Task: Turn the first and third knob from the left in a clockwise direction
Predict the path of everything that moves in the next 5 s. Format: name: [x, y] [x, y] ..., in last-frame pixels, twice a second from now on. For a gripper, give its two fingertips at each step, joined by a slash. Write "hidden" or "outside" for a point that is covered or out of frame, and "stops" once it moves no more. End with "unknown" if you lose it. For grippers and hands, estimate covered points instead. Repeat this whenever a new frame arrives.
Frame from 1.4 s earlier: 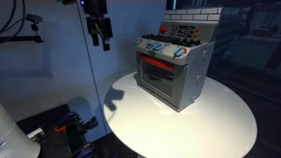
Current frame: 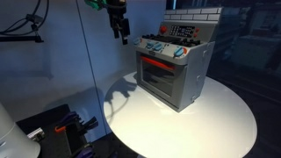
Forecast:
gripper: [125, 45]/[117, 39] [127, 43]/[122, 37] [128, 42]/[124, 35] [128, 42]/[124, 35] [130, 43]/[126, 36] [132, 44]/[129, 37] [134, 44]/[130, 37] [134, 43]/[131, 36] [135, 43]/[131, 35] [136, 42]/[133, 34] [137, 43]/[134, 36]

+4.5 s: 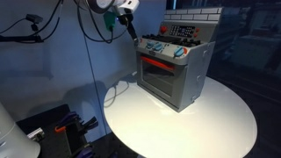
gripper: [136, 42]/[133, 34] [137, 43]/[134, 36] [137, 43]/[134, 36] [137, 42]/[135, 37] [137, 42]/[136, 38] stops

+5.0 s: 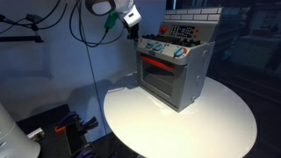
gripper: [136, 41]/[137, 39] [136, 41]/[137, 39] [136, 41]/[137, 39] [136, 41]/[137, 39] [136, 41]/[137, 39] [136, 41]/[137, 39] [137, 41]/[136, 39] [137, 41]/[136, 40] [137, 41]/[136, 40] [137, 41]/[136, 40] [138, 37]/[134, 33]

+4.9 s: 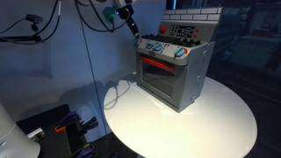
gripper: [138, 38]/[135, 35] [137, 35]/[132, 29] [137, 36]/[132, 29] [139, 35]/[134, 29] [145, 35]/[142, 27] [147, 38]/[146, 28] [147, 39]/[147, 30] [148, 40]/[148, 30] [153, 41]/[153, 31] [156, 45]/[157, 33] [159, 45]/[159, 33]

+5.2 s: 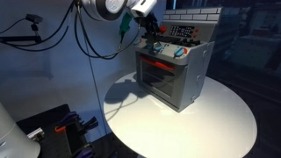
gripper: [159, 45]/[159, 33] [158, 47]/[159, 37] [159, 47]/[160, 38] [160, 48]/[160, 44] [159, 48]/[160, 44] [159, 48]/[161, 44] [158, 48]/[161, 44] [158, 48]/[162, 44] [157, 47]/[163, 38] [152, 42]/[162, 28] [147, 42]/[155, 29]

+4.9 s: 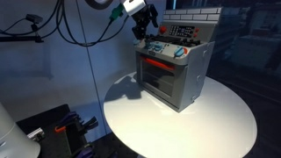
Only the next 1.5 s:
gripper: [147, 42]/[156, 28] [141, 43]/[148, 31] [137, 44]/[142, 34] [134, 39]/[137, 33]

